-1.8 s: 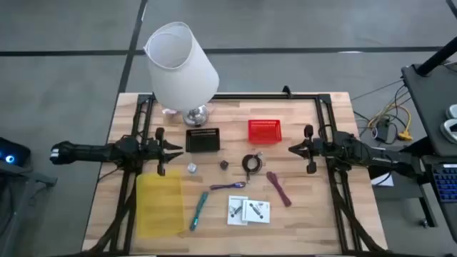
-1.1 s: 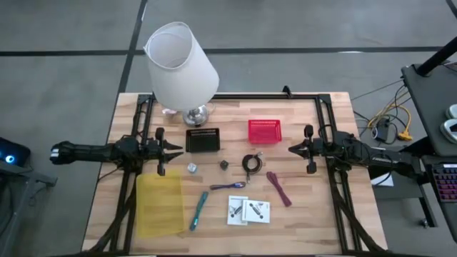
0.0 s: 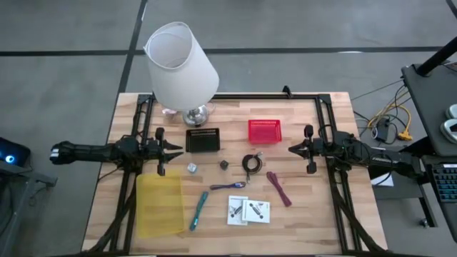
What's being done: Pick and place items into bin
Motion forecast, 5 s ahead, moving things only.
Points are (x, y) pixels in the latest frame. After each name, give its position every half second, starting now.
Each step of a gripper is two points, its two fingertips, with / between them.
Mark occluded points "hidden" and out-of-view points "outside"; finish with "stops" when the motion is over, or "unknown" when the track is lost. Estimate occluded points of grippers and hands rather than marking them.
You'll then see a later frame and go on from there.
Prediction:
robot's left gripper: (183, 149)/(183, 152) (183, 149)/(183, 152) (183, 149)/(183, 152) (183, 149)/(183, 152) (183, 149)/(183, 152) (183, 149)/(183, 152) (183, 149)/(183, 152) (183, 148)/(183, 151) (182, 147)/(182, 150) (179, 142)/(179, 145) (179, 138)/(179, 147)
robot's right gripper: (287, 150)/(287, 150) (287, 150)/(287, 150) (287, 150)/(287, 150) (287, 150)/(287, 150) (287, 150)/(287, 150) (287, 150)/(287, 150) (287, 150)/(287, 150) (288, 149)/(288, 149) (289, 147)/(289, 147) (290, 135)/(290, 133) (287, 144)/(287, 135)

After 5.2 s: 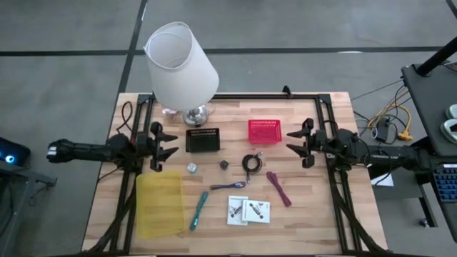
maroon bundled cable: (278, 188) (278, 188) (278, 188) (278, 188) (278, 188) (278, 188) (278, 188) (279, 188) (281, 187) (283, 186) (275, 178)
robot's left gripper: (180, 138)/(180, 148) (180, 135)/(180, 145) (192, 145)/(191, 154) stops
robot's right gripper: (285, 144)/(285, 135) (281, 145)/(280, 136) (275, 148)/(276, 141) (276, 153)/(278, 147) (278, 165)/(282, 159) (277, 173)/(281, 167) (273, 178)/(277, 172) (273, 181)/(276, 174) (273, 181)/(276, 174) (274, 178)/(275, 177) (268, 176)/(268, 175)

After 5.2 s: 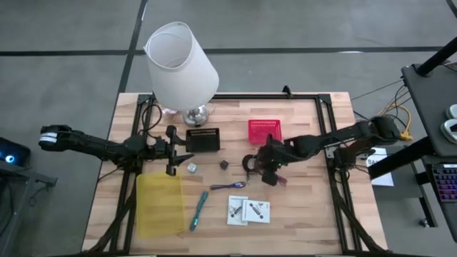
maroon bundled cable: (269, 173) (248, 156) (238, 150) (226, 148) (226, 148) (226, 148) (225, 149) (224, 149) stops
robot's left gripper: (193, 143)/(193, 152) (193, 143)/(193, 152) (193, 143)/(194, 153) (200, 143)/(200, 153) (214, 144)/(214, 154) (219, 145)/(220, 155) (220, 146)/(220, 153) (220, 149)/(220, 150) stops
robot's right gripper: (260, 166)/(260, 165) (235, 150)/(235, 149) (235, 149)/(235, 149) (225, 147)/(226, 146) (225, 148)/(225, 147) (225, 148)/(225, 147) (225, 147)/(225, 147) (225, 149)/(225, 146) (222, 150)/(223, 144) (243, 160)/(243, 154) (249, 162)/(248, 158)

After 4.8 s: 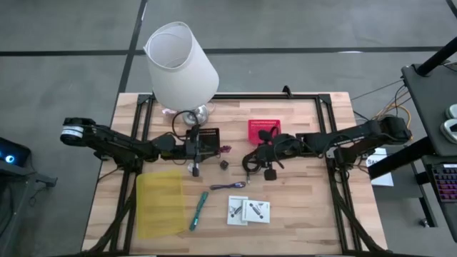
maroon bundled cable: (221, 150) (218, 150) (206, 157) (191, 168) (176, 178) (170, 182) (164, 185) (157, 188) (158, 190) stops
robot's left gripper: (219, 149)/(219, 151) (213, 153)/(213, 155) (198, 160)/(199, 161) (180, 171)/(180, 172) (168, 185)/(168, 186) (147, 185)/(148, 185) (147, 186)/(148, 187) (146, 184)/(148, 187) (145, 182)/(150, 189) (166, 178)/(170, 184) (193, 159)/(196, 167)

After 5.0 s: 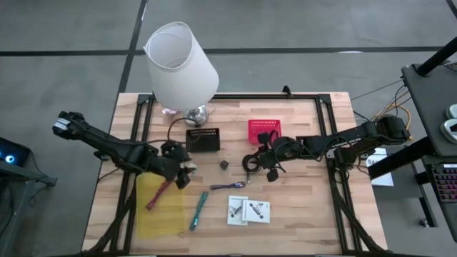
robot's left gripper: (193, 159)/(196, 167) (219, 158)/(220, 167) (218, 152)/(221, 161) (213, 147)/(216, 156) stops
robot's right gripper: (249, 162)/(248, 159) (249, 162)/(248, 159) (251, 163)/(250, 160) (256, 168)/(254, 162) (256, 172)/(254, 165) (254, 174)/(252, 168) (253, 174)/(251, 168) (252, 170)/(251, 167) (252, 169)/(252, 168) (251, 169)/(251, 168) (249, 166)/(249, 166)

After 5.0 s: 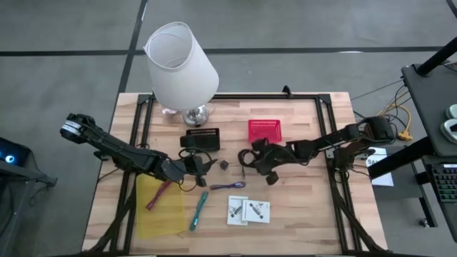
black coiled cable: (247, 159) (241, 160) (238, 158) (239, 157) (240, 154) (240, 151) (240, 158) stops
robot's left gripper: (213, 148)/(216, 157) (213, 148)/(216, 157) (213, 149)/(217, 158) (214, 148)/(218, 157) (213, 141)/(217, 150) (216, 144)/(219, 152) (220, 150)/(222, 160) (225, 149)/(227, 158) (230, 146)/(232, 155) (235, 146)/(237, 155) (235, 147)/(237, 156)
robot's right gripper: (249, 166)/(249, 166) (243, 168)/(243, 168) (241, 167)/(241, 167) (243, 164)/(243, 164) (243, 159)/(243, 158) (243, 158)/(243, 157) (245, 165)/(244, 165) stops

